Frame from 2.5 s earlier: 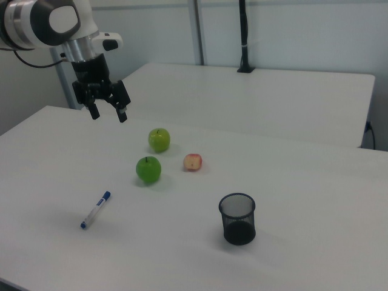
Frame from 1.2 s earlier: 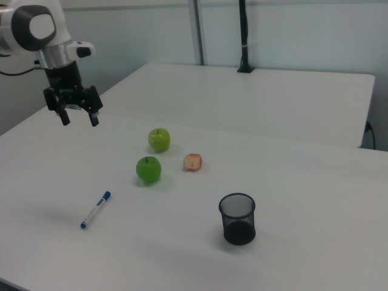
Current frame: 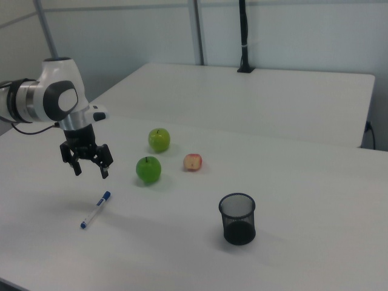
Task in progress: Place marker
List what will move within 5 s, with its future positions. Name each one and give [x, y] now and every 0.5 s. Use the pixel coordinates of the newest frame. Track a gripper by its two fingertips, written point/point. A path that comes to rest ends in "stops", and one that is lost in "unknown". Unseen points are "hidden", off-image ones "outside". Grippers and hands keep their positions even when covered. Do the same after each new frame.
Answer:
blue and white marker: [96, 210] [96, 210] [96, 210] [96, 210] [97, 210] [98, 210] [99, 209] [97, 190] [95, 172] [113, 165] [154, 171]
gripper: [104, 177]/[79, 174] [110, 191]/[86, 190] [112, 199]/[90, 198] [115, 201]/[95, 199] [111, 202]/[101, 201] [108, 202]/[104, 201] [108, 201]/[104, 200] [110, 190]/[106, 189] [105, 159]/[101, 159] [116, 155]/[112, 154] [165, 163]/[161, 162]

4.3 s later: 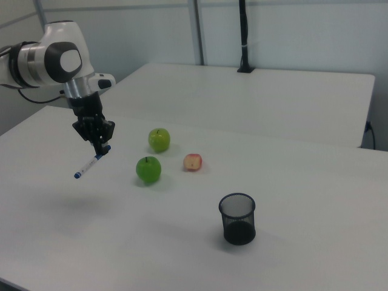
blue and white marker: [93, 162] [134, 168] [172, 169] [207, 165] [234, 165] [238, 175] [243, 186] [244, 198] [241, 212] stops
gripper: [105, 154]/[100, 154] [143, 158]/[139, 157] [190, 163]/[186, 162] [227, 151]/[222, 149] [248, 151]/[244, 149] [260, 169]/[255, 167] [258, 174]/[254, 173] [260, 177]/[249, 173] [265, 177]/[239, 168] [255, 168]/[230, 160] [230, 144]/[206, 137]

